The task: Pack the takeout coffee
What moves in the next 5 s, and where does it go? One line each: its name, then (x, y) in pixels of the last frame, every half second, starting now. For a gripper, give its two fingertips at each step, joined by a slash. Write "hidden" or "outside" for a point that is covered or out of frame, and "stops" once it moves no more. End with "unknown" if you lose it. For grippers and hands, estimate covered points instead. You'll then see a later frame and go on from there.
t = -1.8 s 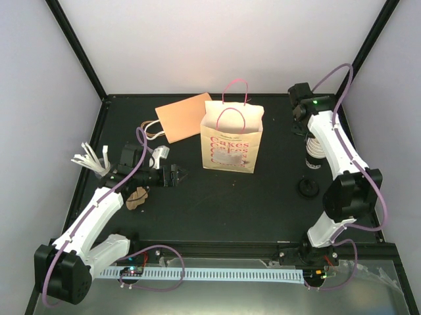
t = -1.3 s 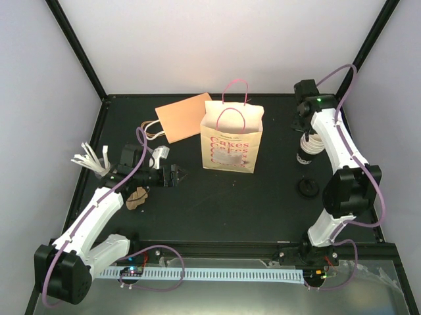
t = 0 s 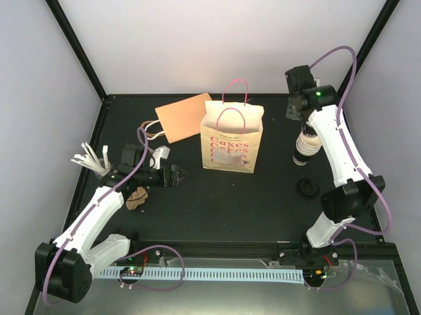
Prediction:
black paper coffee cup: (311, 133) (295, 164) (262, 198) hidden hidden hidden hidden (236, 201) stops
left gripper: (188, 172)/(188, 175) (188, 172)/(188, 175) (189, 172)/(189, 175) (189, 172)/(189, 175) (189, 172)/(189, 175) (189, 171)/(189, 174) (187, 170)/(187, 174) (184, 169)/(184, 172) stops
right gripper: (302, 129)/(306, 129) (286, 165)/(290, 164) (256, 197)/(260, 194) (239, 201)/(243, 198) (225, 205)/(229, 201) (225, 205)/(229, 201) (227, 203)/(233, 198) (235, 196)/(242, 191) (265, 186)/(267, 174) stops

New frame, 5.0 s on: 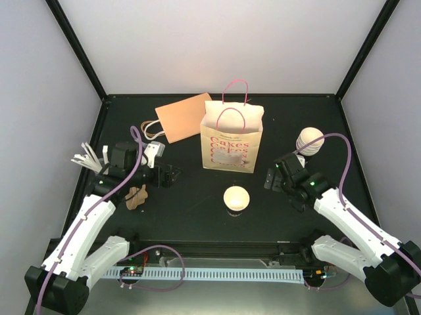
black plastic lid: hidden hidden hidden hidden (308, 188) (308, 188) (308, 188) (308, 188) (308, 187) (301, 183) (277, 175)
right gripper: (266, 185)/(269, 173) (268, 184)/(272, 172) (271, 183)/(275, 171) (278, 185)/(281, 172) (295, 189)/(293, 175) (301, 191)/(297, 177) (302, 192)/(298, 180) (303, 191)/(299, 180) (303, 191)/(299, 180) (296, 187)/(293, 177) (271, 179)/(272, 169)

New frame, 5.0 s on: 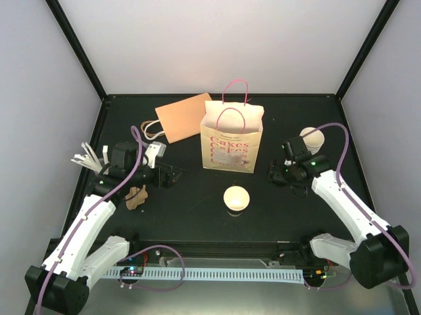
black plastic lid: (277, 175) (260, 185) (243, 195) (238, 198) stops
left gripper: (185, 169)/(185, 173) (200, 175)/(200, 178) (214, 180)/(214, 184) (215, 184)/(215, 188) (216, 188)/(216, 191) (219, 189)/(219, 192) (221, 189)/(221, 192) (223, 190)/(223, 193) (225, 191)/(225, 194) stops
right gripper: (271, 179)/(272, 169) (256, 192)/(254, 180) (241, 204)/(236, 191) (236, 207)/(229, 195) (234, 209)/(226, 196) stops

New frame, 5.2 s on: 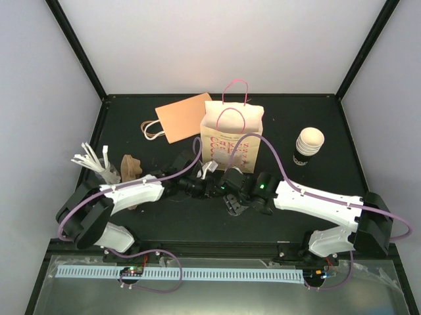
black paper coffee cup: (236, 201) (236, 201) (230, 204) (223, 207) (219, 209) (217, 209) (216, 209) stops
black plastic lid: (236, 198) (236, 198) (230, 201) (223, 204) (218, 205) (217, 205) (216, 205) stops
left gripper: (227, 192)/(226, 196) (228, 190)/(227, 194) (222, 183)/(222, 187) (215, 181)/(215, 185) (210, 184)/(210, 188) (210, 190)/(210, 193) (210, 192)/(209, 196) stops
right gripper: (234, 209)/(226, 197) (234, 209)/(227, 197) (229, 212)/(221, 200) (223, 215)/(214, 203) (218, 217)/(210, 205) (217, 217)/(208, 205) stops

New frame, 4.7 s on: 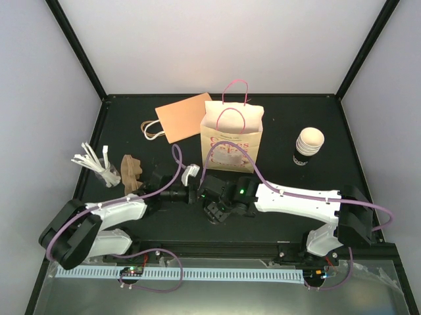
black paper coffee cup: (214, 209) (212, 209) (212, 209) (212, 209) (212, 209) (212, 209) (210, 208) (205, 208) stops
black plastic lid: (214, 205) (212, 205) (212, 205) (212, 205) (212, 205) (212, 205) (210, 205) (204, 205) stops
left gripper: (210, 194)/(210, 198) (205, 195)/(205, 199) (199, 195)/(199, 199) (199, 199)/(199, 202) (200, 201)/(200, 204) (201, 201)/(201, 205) (198, 199)/(198, 202) (191, 194)/(191, 197) stops
right gripper: (214, 217)/(206, 205) (213, 217)/(205, 205) (212, 217)/(203, 205) (212, 217)/(203, 205) (212, 217)/(203, 205) (212, 217)/(203, 205) (210, 217)/(201, 205) (206, 216)/(197, 206) stops

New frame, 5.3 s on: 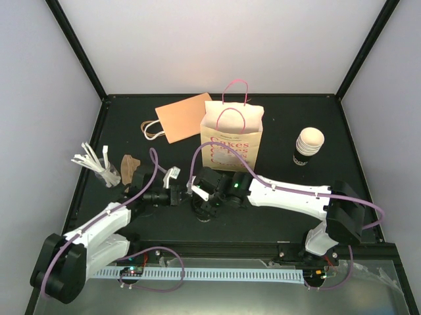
left gripper: (192, 194)/(192, 197) (192, 195)/(192, 198) (195, 197)/(195, 200) (198, 197)/(198, 200) (199, 196)/(199, 199) (199, 184)/(198, 188) (211, 199)/(202, 209) (213, 205)/(200, 211) stops
right gripper: (207, 213)/(198, 202) (207, 213)/(198, 202) (207, 213)/(198, 202) (207, 214)/(198, 204) (208, 213)/(200, 202) (220, 206)/(216, 199) (224, 205)/(223, 201) (221, 205)/(220, 201) (218, 205)/(217, 201) stops

